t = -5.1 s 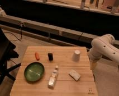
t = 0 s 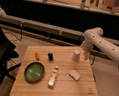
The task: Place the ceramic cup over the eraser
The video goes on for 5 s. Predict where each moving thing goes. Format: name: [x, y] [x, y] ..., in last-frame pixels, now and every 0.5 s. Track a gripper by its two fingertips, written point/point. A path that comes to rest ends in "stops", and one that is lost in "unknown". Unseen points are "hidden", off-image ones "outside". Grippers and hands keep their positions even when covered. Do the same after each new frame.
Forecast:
robot's right gripper: [85, 60]/[81, 49] [85, 59]/[80, 49] [84, 59]/[80, 49] [84, 59]/[80, 49] [84, 59]/[79, 49] [84, 59]/[79, 49] [84, 59]/[79, 49] [84, 59]/[78, 50] [83, 59]/[78, 50] [81, 59]/[75, 50] [81, 59]/[75, 51]

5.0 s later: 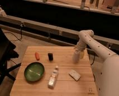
white ceramic cup: [76, 56] [76, 55] [75, 55] [74, 54] [73, 54] [73, 54] [72, 53] [71, 53] [71, 52] [70, 52] [69, 51]
robot's right gripper: [81, 59]/[75, 51] [79, 58]/[75, 53] [78, 56]/[76, 54] [76, 55]/[76, 54] [75, 54]/[75, 54] [75, 53]/[74, 52] [74, 52]/[73, 51] [73, 51]/[72, 50] [72, 50]/[71, 49] [71, 49]/[71, 49] [71, 49]/[70, 48]

